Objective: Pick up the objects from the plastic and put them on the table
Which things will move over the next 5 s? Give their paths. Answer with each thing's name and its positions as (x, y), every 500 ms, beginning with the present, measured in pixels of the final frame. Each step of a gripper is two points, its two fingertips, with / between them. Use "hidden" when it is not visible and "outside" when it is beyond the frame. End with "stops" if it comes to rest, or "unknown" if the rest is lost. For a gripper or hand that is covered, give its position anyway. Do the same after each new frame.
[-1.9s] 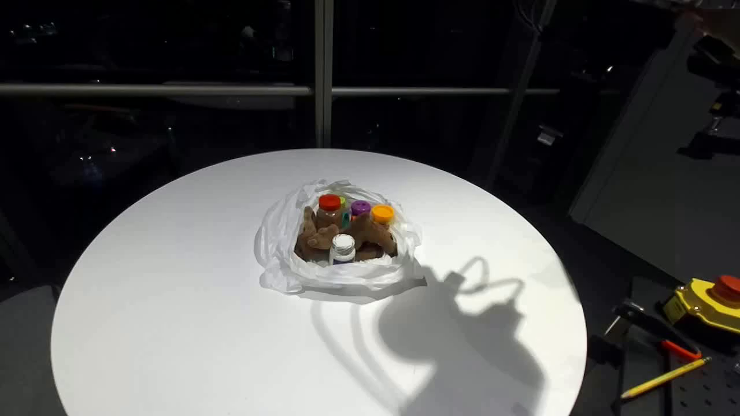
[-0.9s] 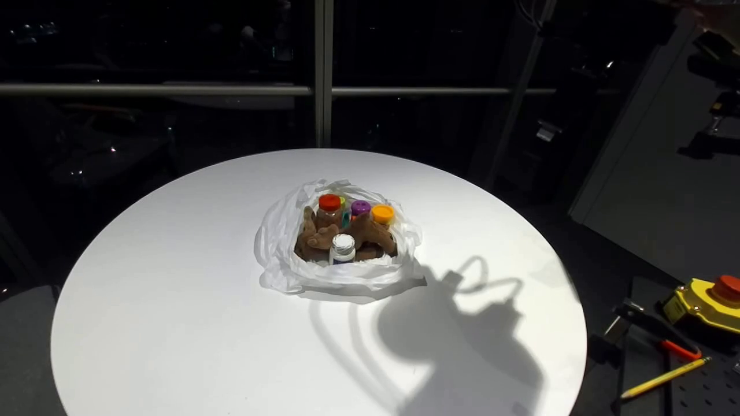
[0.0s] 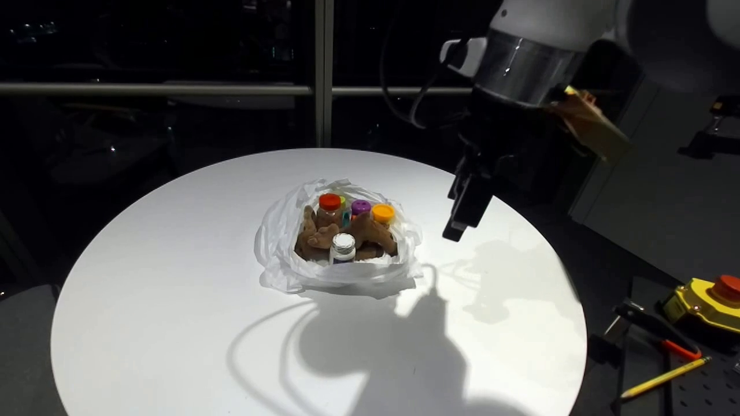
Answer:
white pill bottle with purple label: (342, 253) (342, 253) (342, 253) (342, 253) (342, 253) (342, 253) (343, 252) (343, 252) (342, 248) (360, 227) (426, 199)
gripper: (454, 199)/(451, 236) (398, 227)/(395, 265) (387, 230)/(363, 261) (365, 233)/(330, 257) (360, 243)/(323, 263) (348, 237)/(321, 249) (362, 231)/(325, 249) (365, 238)/(330, 256) (351, 240)/(332, 250) (366, 211)/(347, 220) (447, 168)/(430, 174)

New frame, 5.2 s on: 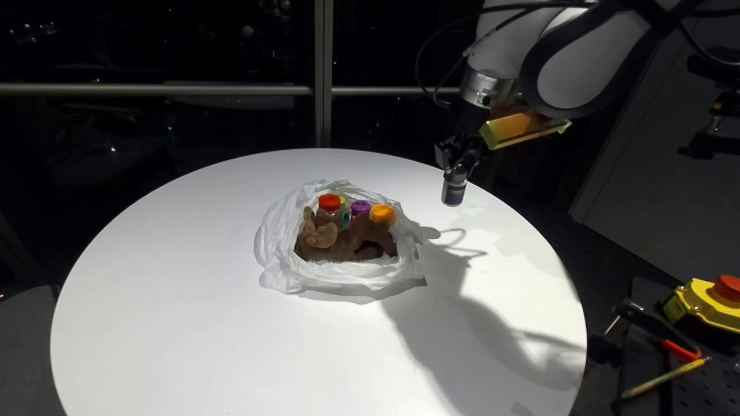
white pill bottle with purple label: (454, 188) (455, 208) (456, 224) stops
brown plush moose: (345, 239) (345, 239) (345, 239) (345, 239) (345, 239) (345, 239) (346, 240) (347, 240) (345, 232) (337, 194) (375, 168)
white plastic bag: (339, 242) (339, 242) (339, 242) (339, 242) (339, 242) (339, 242) (339, 242) (339, 241) (338, 239) (325, 231) (327, 227)
gripper: (464, 173)/(448, 179) (469, 201)/(453, 204) (469, 199)/(443, 204) (426, 181)/(395, 195) (380, 225)/(357, 256) (366, 206)/(352, 242) (365, 207)/(352, 242) (364, 216)/(356, 239) (361, 219)/(358, 224) (354, 179)/(351, 184) (396, 121)/(392, 127)

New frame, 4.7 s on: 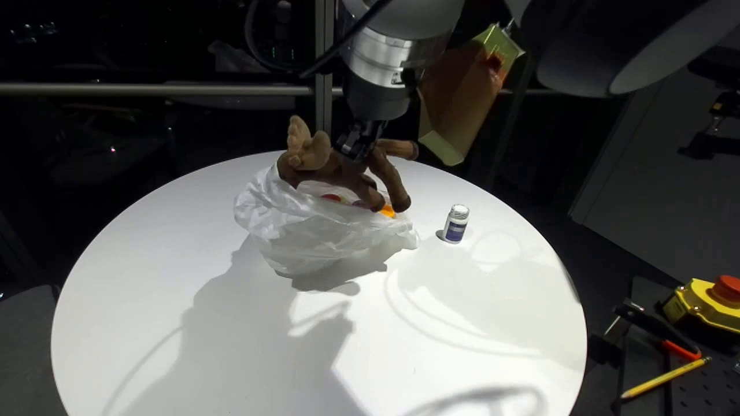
brown plush moose: (341, 166) (405, 170) (459, 187) (488, 230) (484, 262) (476, 274) stops
white plastic bag: (324, 223) (329, 230) (333, 235) stops
gripper: (364, 146)/(360, 152) (432, 124)/(428, 130) (477, 161)/(474, 167) (504, 208)/(502, 214) (514, 229)/(513, 241) (494, 193)/(486, 229) (455, 192)/(436, 229) (399, 216)/(367, 241) (363, 210)/(328, 230) (350, 196)/(316, 214) (341, 197)/(317, 209)

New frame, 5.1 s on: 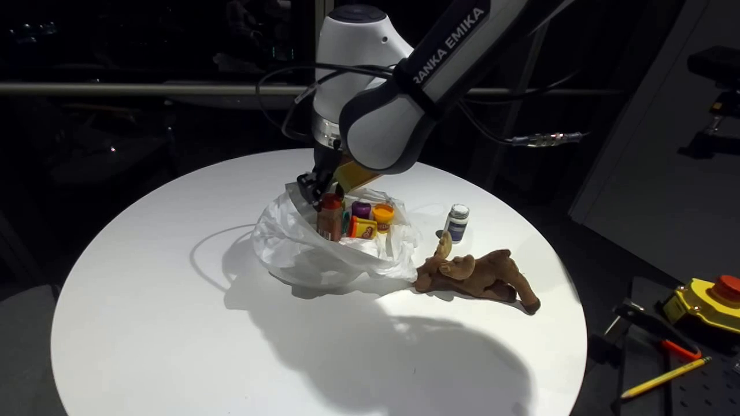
spice jar with red cap: (330, 218) (330, 217) (351, 217) (385, 227) (430, 271) (407, 303) (386, 329) (368, 342) (353, 352) stops
gripper: (339, 198)/(318, 209) (336, 198)/(318, 207) (354, 193)/(337, 203) (384, 193)/(365, 208) (438, 238)/(422, 260) (416, 287)/(404, 316) (380, 288)/(368, 316) (361, 311)/(346, 340) (350, 298)/(323, 348) (353, 240)/(318, 285) (391, 210)/(353, 235)

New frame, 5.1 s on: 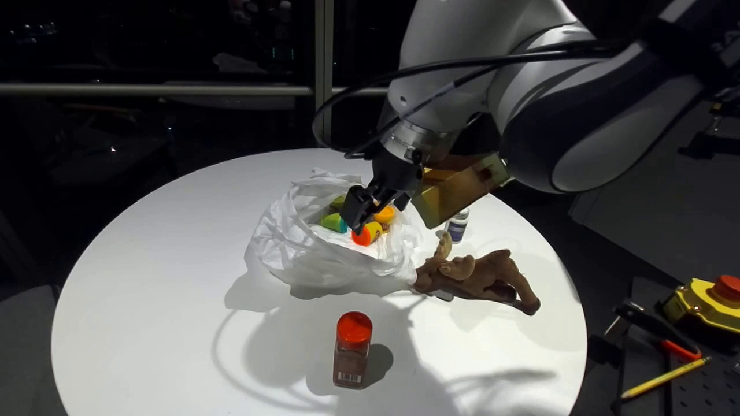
yellow Play-Doh tub with red lid: (367, 233) (367, 233) (367, 233) (367, 233) (367, 233) (364, 233) (363, 233) (363, 232) (363, 231) (377, 232) (419, 242)
gripper: (396, 207)/(356, 230) (414, 214)/(371, 224) (412, 215)/(367, 222) (409, 223)/(366, 218) (392, 234)/(355, 218) (392, 229)/(361, 211) (384, 230)/(355, 211) (379, 245)/(352, 227) (370, 242)/(355, 232) (384, 242)/(367, 232) (433, 247)/(410, 241)

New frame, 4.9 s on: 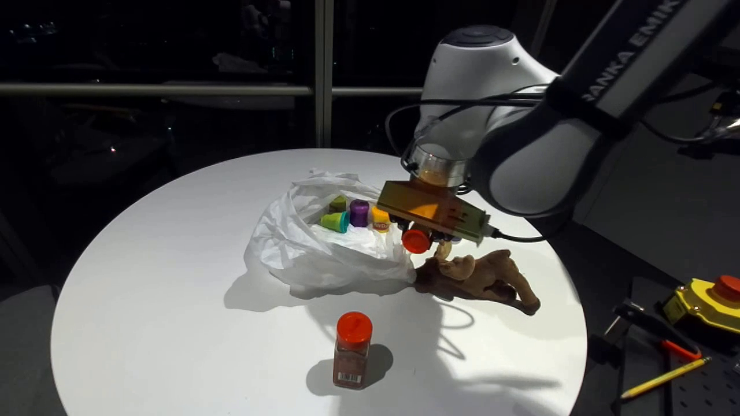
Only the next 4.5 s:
yellow Play-Doh tub with red lid: (417, 236) (432, 283) (446, 330) (458, 360) (467, 354) stops
gripper: (428, 245)/(406, 238) (460, 292)/(432, 292) (466, 356)/(439, 364) (455, 327)/(410, 336) (432, 248)/(384, 247) (405, 219)/(359, 212) (381, 221)/(338, 216) (372, 232)/(331, 227) (360, 236)/(319, 232) (372, 226)/(334, 220)

